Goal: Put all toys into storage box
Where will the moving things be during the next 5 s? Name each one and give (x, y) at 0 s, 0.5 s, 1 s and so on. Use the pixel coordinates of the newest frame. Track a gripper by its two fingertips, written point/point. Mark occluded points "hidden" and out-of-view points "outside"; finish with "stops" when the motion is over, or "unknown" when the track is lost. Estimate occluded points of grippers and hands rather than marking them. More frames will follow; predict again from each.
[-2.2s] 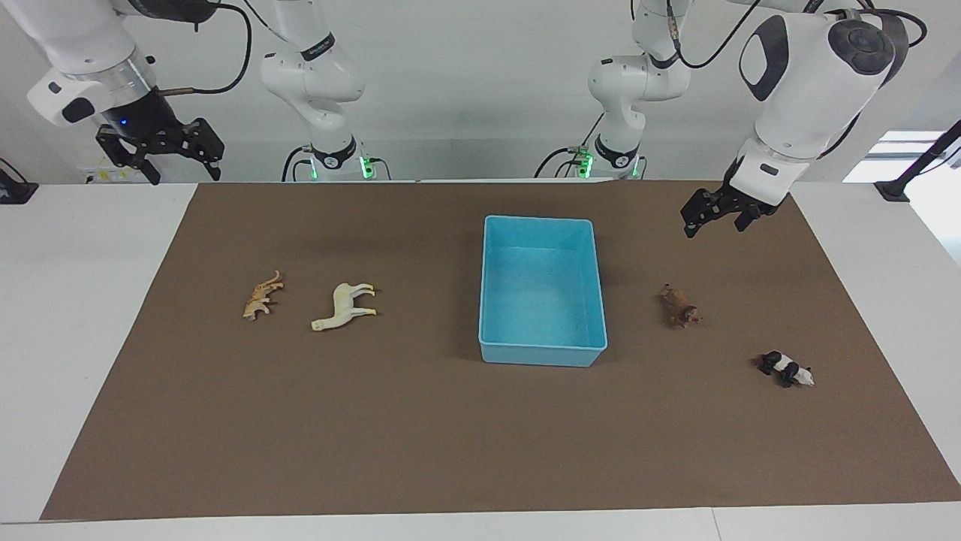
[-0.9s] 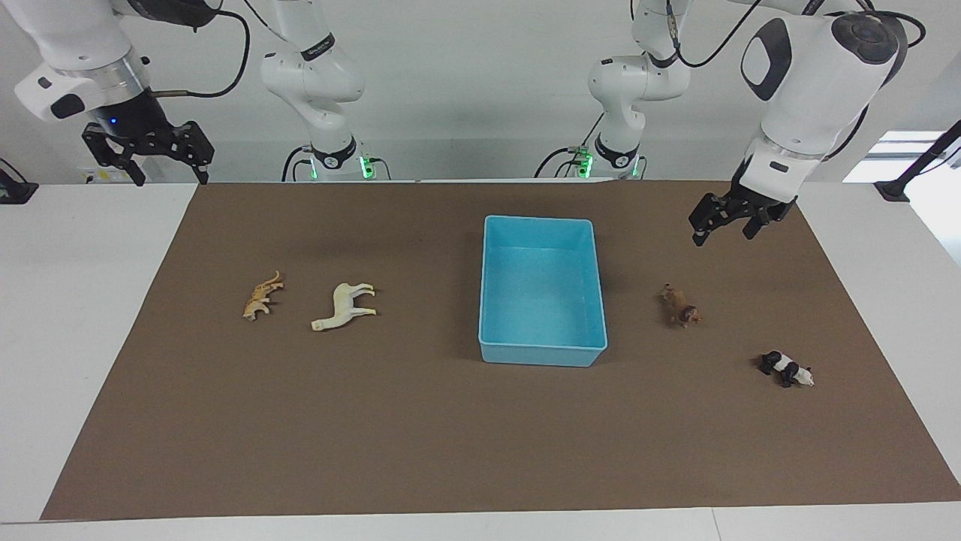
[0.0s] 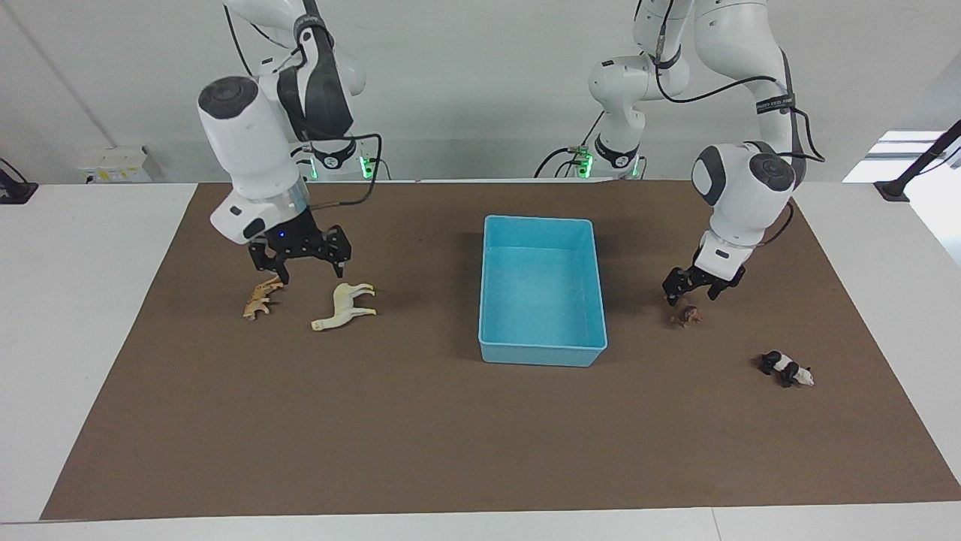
brown toy lion: (680, 307) (681, 306) (689, 296) (592, 279) (528, 284) (515, 287) (515, 287) (512, 285) (504, 280) stops
cream toy horse: (345, 305) (345, 305) (345, 305) (345, 305) (345, 306) (387, 284) (448, 252) (528, 272) (539, 299) (545, 307) (545, 307)
robot's left gripper: (673, 304)/(710, 299) (662, 311)/(687, 309) (676, 300)/(690, 297) (566, 278)/(580, 273) (579, 273)/(613, 255) (749, 294)/(768, 268) (834, 347)/(835, 315) (836, 384)/(822, 349) (817, 388)/(803, 354) (806, 389)/(794, 357) (796, 380)/(793, 368)
robot's right gripper: (288, 285)/(338, 279) (321, 309)/(365, 303) (325, 301)/(366, 295) (332, 304)/(372, 298) (332, 307)/(369, 301) (346, 308)/(364, 306) (450, 248)/(472, 245) (528, 281)/(547, 278) (500, 268)/(546, 268) (345, 304)/(394, 310) (227, 324)/(268, 329)

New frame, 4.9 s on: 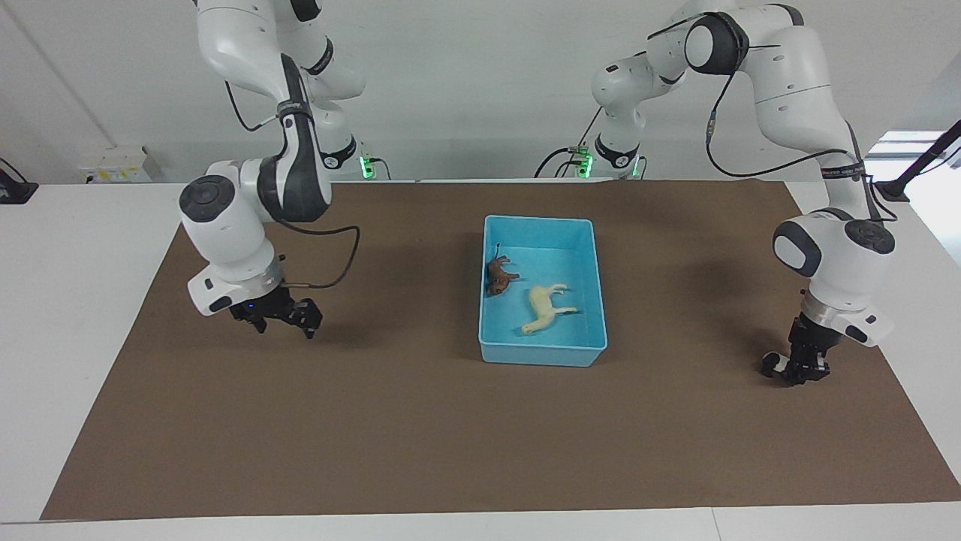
black and white toy panda: (785, 368) (748, 317) (555, 283) (525, 294) (520, 296) stops
orange toy tiger: hidden (263, 296) (261, 298) (262, 298) (301, 289) (415, 270) (527, 282) (530, 297) (521, 326) (518, 334) (518, 334)
robot's left gripper: (799, 381)/(796, 369) (747, 319)/(748, 306) (559, 295)/(564, 285) (570, 288)/(582, 259) (671, 238)/(698, 213) (730, 216)/(774, 209) (725, 206)/(770, 202) (717, 206)/(763, 203) stops
robot's right gripper: (240, 329)/(282, 335) (214, 311)/(254, 315) (243, 310)/(282, 312) (253, 310)/(277, 311) (272, 311)/(296, 311) (431, 260)/(460, 260) (520, 291)/(546, 290) (510, 292)/(555, 294) (352, 307)/(407, 308) (210, 282)/(269, 281) (170, 200)/(227, 198)

